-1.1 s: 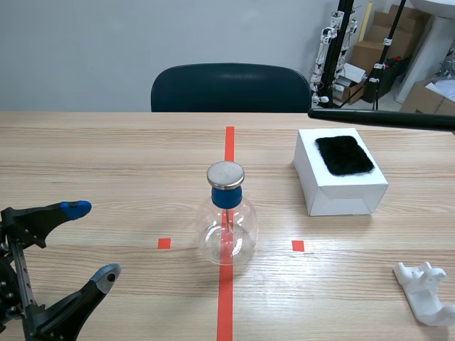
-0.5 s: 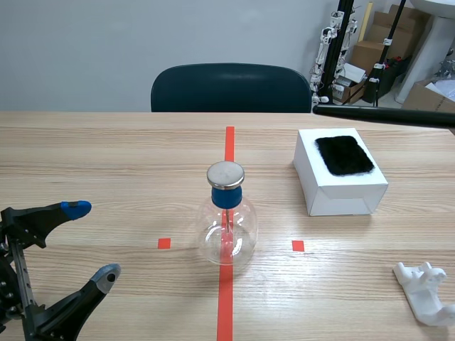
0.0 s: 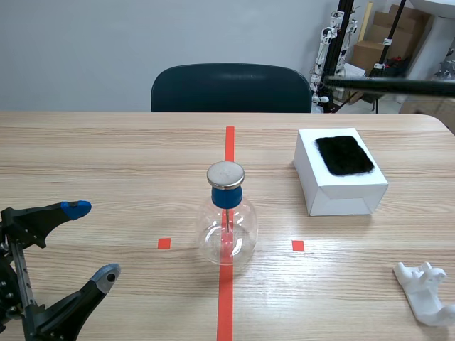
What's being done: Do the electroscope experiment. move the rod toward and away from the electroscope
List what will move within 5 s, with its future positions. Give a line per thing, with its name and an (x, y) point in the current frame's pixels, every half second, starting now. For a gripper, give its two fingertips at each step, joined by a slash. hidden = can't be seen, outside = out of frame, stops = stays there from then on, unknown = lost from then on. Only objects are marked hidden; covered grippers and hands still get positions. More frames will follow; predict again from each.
black rod: (395, 85) (369, 97) (342, 108) (338, 117) (338, 119) (341, 116) (348, 110) (386, 62) (409, 66) (412, 71) (412, 71)
robot's right gripper: outside outside (403, 89)/(405, 80) (390, 109)/(392, 101) (389, 109)/(391, 102) (398, 107)/(399, 99) (437, 93)/(441, 83) outside outside outside outside

